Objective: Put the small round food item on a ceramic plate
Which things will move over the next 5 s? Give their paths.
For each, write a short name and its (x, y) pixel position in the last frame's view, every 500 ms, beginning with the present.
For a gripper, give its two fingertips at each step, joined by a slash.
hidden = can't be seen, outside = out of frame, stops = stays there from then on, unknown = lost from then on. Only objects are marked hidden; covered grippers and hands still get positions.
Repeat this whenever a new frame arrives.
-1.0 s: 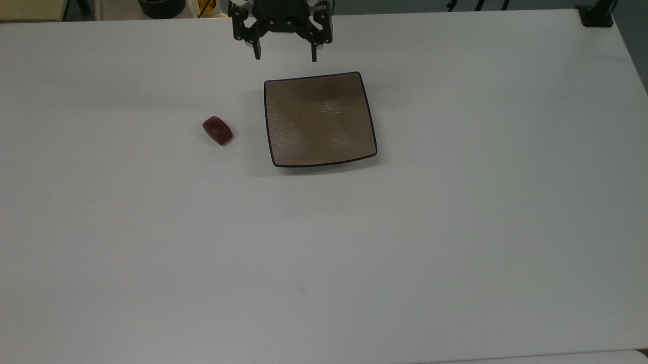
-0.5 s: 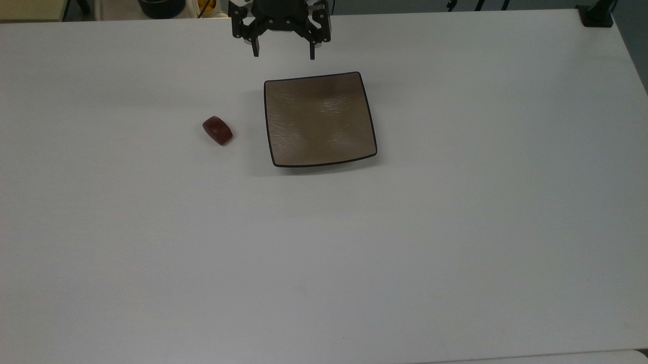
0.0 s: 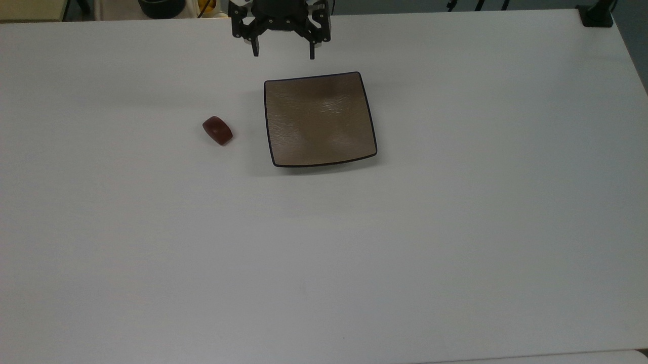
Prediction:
small reddish-brown food item: (218, 130) (218, 130) (218, 130) (218, 130) (218, 130) (218, 130) (218, 131) (215, 131) (244, 126) (299, 127) (330, 130)
gripper: (259, 53)/(309, 55) (256, 54)/(307, 54) (227, 59)/(277, 50) (207, 69)/(255, 57) (199, 95)/(244, 84) (188, 117)/(230, 106) (201, 139)/(227, 131) (209, 137)/(217, 135) (235, 127)/(242, 127) (295, 125)/(312, 124) (290, 121)/(334, 117)

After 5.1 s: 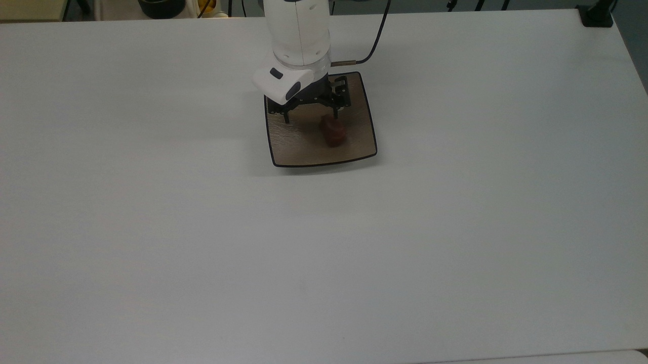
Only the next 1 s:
gripper: (289, 119)/(333, 115) (294, 91)/(343, 91) (289, 54)/(340, 57)

